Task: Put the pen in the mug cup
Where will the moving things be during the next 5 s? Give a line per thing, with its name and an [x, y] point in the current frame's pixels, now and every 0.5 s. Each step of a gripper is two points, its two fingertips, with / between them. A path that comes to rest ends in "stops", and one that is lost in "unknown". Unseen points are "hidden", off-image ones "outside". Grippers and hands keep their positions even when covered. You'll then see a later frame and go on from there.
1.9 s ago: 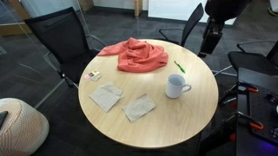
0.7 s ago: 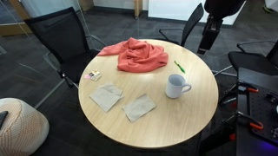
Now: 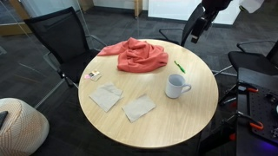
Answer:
gripper: [203, 30]/[193, 42] [203, 33]/[192, 41] [203, 37]/[191, 42] [200, 43]/[188, 45] [198, 45]/[186, 47] [197, 46]/[185, 48] [193, 50]/[181, 52] [187, 54]/[176, 56] [184, 57]/[174, 60] [183, 59]/[173, 62] [182, 61]/[174, 64]

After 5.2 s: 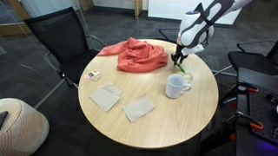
green pen: [180, 67] [179, 64] [179, 61] [180, 58] [183, 54] [188, 56] [189, 56] [187, 57] [183, 58] [173, 58] [168, 58]
gripper: [181, 62]/[175, 64] [179, 63]/[177, 64] [176, 60]/[175, 61] [176, 51]/[175, 52] [178, 50]/[177, 51] [182, 52]/[181, 54] [182, 53]/[181, 54] [182, 54]/[181, 55] [176, 54]/[176, 56] [167, 54]/[167, 55] [161, 56]/[161, 57]

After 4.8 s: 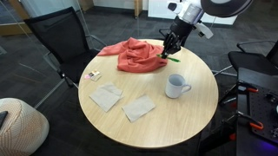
green pen: [169, 58] [167, 57] [172, 59] [172, 60] [174, 62] [177, 66] [179, 71] [180, 74] [177, 75] [176, 78] [175, 81]
gripper: [162, 56]/[163, 58] [162, 56]/[163, 57] [168, 58]/[170, 59] [170, 60]/[173, 61] [171, 60]/[174, 61] [177, 62]/[180, 63] [179, 69]/[182, 70] [178, 73]/[181, 74] [175, 73]/[177, 73] [174, 76]/[176, 77] [170, 75]/[180, 78]

